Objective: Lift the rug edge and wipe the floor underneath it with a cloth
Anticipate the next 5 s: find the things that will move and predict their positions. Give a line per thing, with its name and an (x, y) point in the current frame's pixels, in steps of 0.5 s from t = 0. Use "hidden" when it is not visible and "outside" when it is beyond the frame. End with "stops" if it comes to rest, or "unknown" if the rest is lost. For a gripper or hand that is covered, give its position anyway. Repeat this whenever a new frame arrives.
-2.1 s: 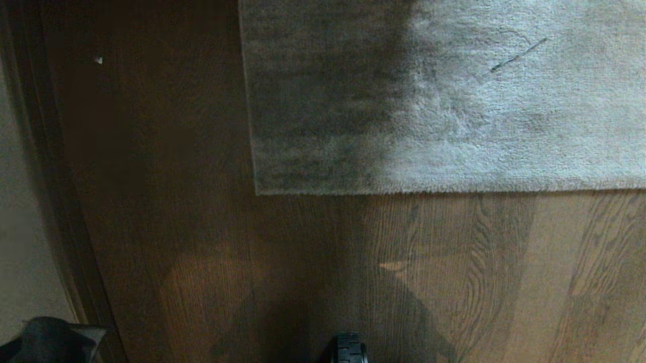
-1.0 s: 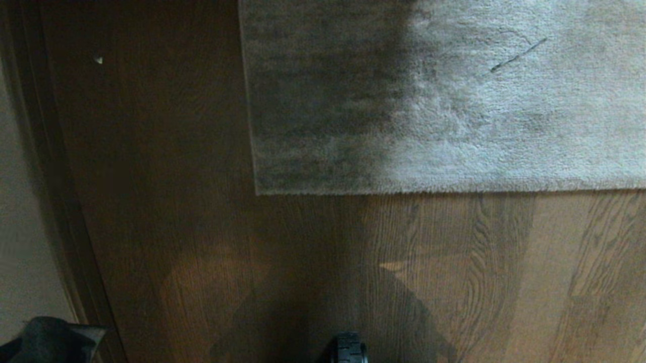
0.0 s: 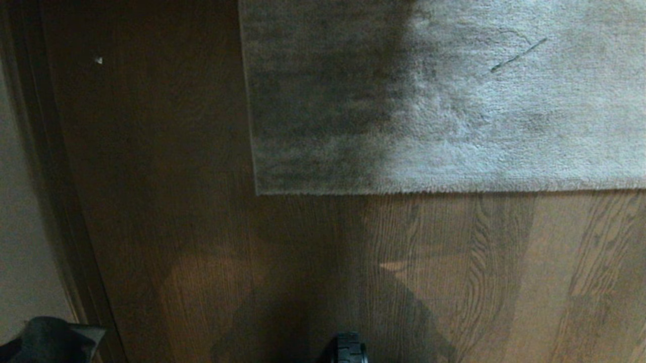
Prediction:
robot's right gripper: outside outside (606, 344) (519, 342) (469, 305) (438, 278) (392, 243) (366, 217) (361, 213) (364, 229) (359, 247)

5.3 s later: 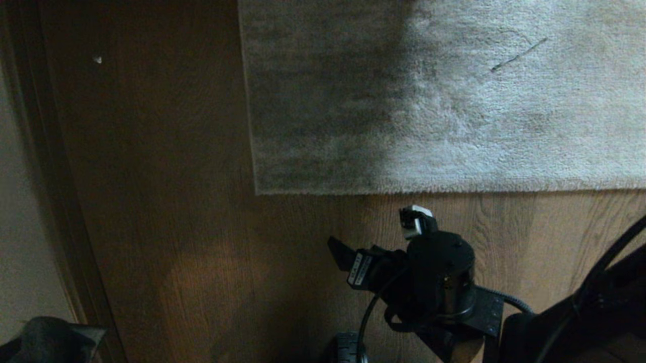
robot's right gripper: (354, 248) (347, 250) (342, 248) (344, 243) (354, 233) (345, 218) (345, 202) (341, 180) (338, 164) (320, 154) (320, 151)

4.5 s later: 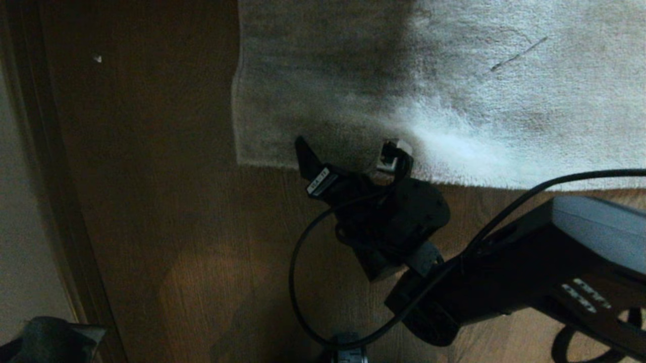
grey rug: (445, 91) (444, 93) (443, 94) (444, 94) (444, 94) (446, 92) (456, 88) (475, 80) (492, 74) (510, 68) (525, 63)
robot's right gripper: (321, 155) (320, 151) (320, 148) (326, 151) (326, 154) (329, 151) (353, 125) (380, 85) (418, 30) outside outside

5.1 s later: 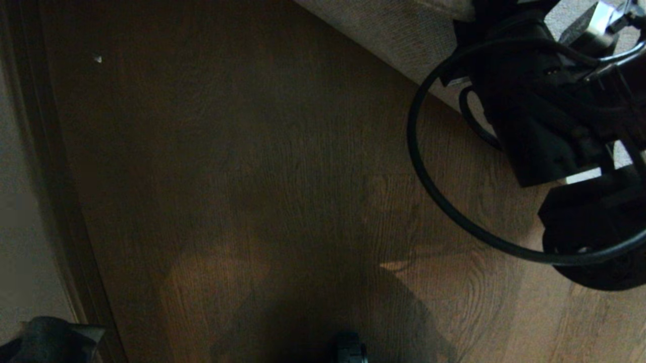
grey-green cloth: (50, 345) (50, 345) (50, 345) (52, 340) (58, 318) (115, 276) (203, 236) (285, 219) (360, 206) (394, 219) (423, 230)
robot's left gripper: outside outside outside outside outside (94, 280) (214, 231) (311, 191) (366, 216) (411, 238) (431, 241)

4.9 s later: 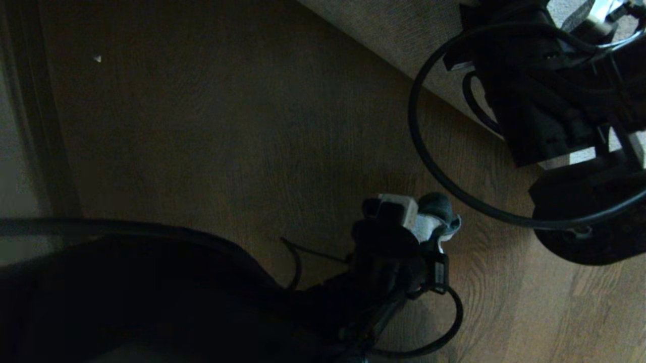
grey-green cloth: (424, 230) (416, 228) (392, 217) (369, 203) (326, 196) (293, 198) (317, 221) (398, 242) (419, 248) (391, 233) (347, 210)
robot's left gripper: (428, 243) (424, 242) (398, 226) (377, 207) (325, 197) (281, 193) (320, 232) (405, 252) (434, 269) (394, 244) (351, 215)

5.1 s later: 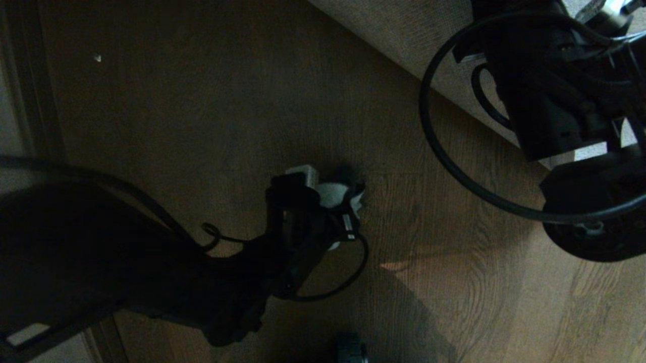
grey-green cloth: (335, 205) (283, 198) (263, 227) (296, 245) (362, 256) (422, 263) (380, 225) (342, 194) (291, 176) (286, 191) (300, 217)
robot's left gripper: (339, 209) (291, 199) (244, 235) (322, 274) (406, 288) (424, 279) (388, 236) (338, 198) (286, 175) (252, 189) (293, 220)

